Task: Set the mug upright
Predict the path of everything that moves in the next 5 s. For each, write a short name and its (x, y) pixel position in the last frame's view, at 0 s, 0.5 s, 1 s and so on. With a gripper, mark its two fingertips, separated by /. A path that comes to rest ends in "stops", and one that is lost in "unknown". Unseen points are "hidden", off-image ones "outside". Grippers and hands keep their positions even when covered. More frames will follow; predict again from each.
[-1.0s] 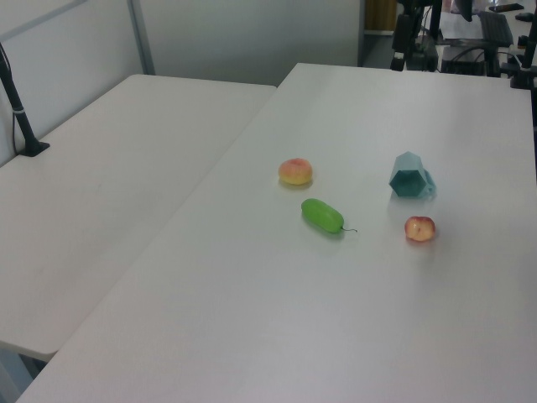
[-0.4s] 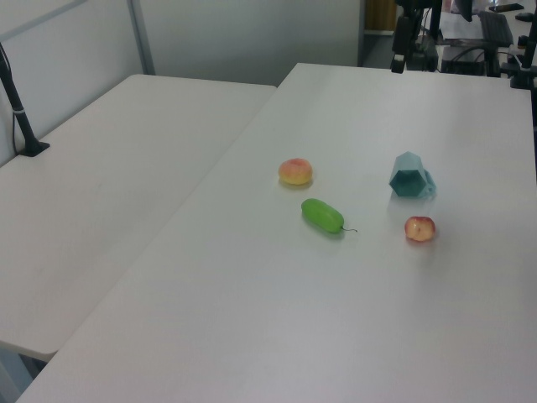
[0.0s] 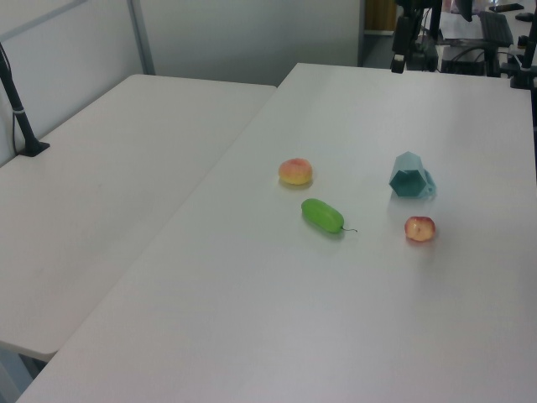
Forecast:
gripper: (410, 62)/(402, 74) (410, 62)/(402, 74) (411, 63)/(403, 74) (408, 69)/(402, 83) (413, 95)/(407, 120) (418, 132)/(413, 166) (416, 137)/(412, 174) (418, 143)/(414, 179) (419, 144)/(414, 179) (416, 152)/(414, 162) (415, 155)/(415, 158)

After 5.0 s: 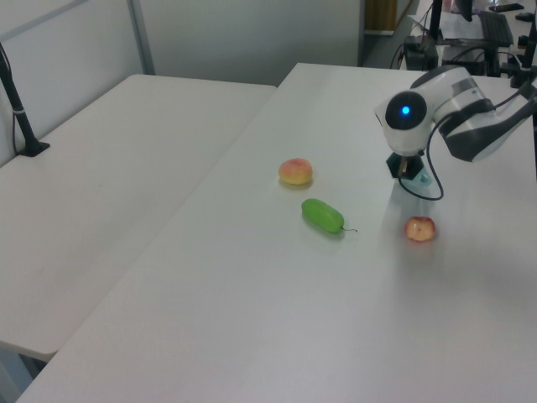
teal faceted mug: (408, 170) (396, 165) (402, 117) (406, 109) (388, 129) (380, 148) stops
gripper: (415, 155)/(415, 158) (405, 158)/(404, 160) (409, 120)/(409, 121) (410, 112)/(410, 113) (388, 131)/(388, 133) (381, 149)/(381, 151) (378, 147)/(381, 155) (373, 111)/(373, 127) (406, 57)/(398, 67) (418, 48)/(409, 57) (411, 52)/(406, 62)

